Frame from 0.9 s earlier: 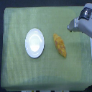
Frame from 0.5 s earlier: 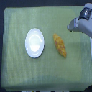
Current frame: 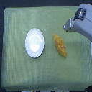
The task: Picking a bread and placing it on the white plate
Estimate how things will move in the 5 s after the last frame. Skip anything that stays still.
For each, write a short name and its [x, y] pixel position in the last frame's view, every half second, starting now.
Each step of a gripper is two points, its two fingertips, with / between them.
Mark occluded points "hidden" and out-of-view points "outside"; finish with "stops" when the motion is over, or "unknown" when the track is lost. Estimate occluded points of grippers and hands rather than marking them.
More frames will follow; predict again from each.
golden bread loaf: [60, 45] [60, 45] [60, 45] [60, 45] [60, 45] [60, 45] [60, 45] [59, 45] [59, 45] [60, 42] [61, 39]
robot gripper: [67, 32]/[78, 33] [60, 34]/[71, 35] [57, 38]/[67, 39] [54, 38]/[64, 39] [54, 39]/[63, 40] [53, 40]/[63, 41] [54, 40]/[62, 41] [55, 40]/[61, 40] [55, 39]/[60, 40] [56, 37]/[61, 37] [57, 33]/[62, 34]

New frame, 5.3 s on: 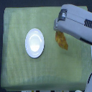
golden bread loaf: [61, 37] [51, 39] [43, 40] [38, 40] [35, 39] [34, 39] [36, 40] stops
robot gripper: [56, 31]/[62, 32] [47, 33]/[52, 33] [38, 34]/[43, 34] [32, 34]/[38, 34] [30, 33]/[35, 33] [29, 33]/[35, 33] [27, 33]/[36, 34] [27, 30]/[37, 31] [27, 23]/[39, 25] [35, 17]/[47, 18] [45, 12]/[57, 13]

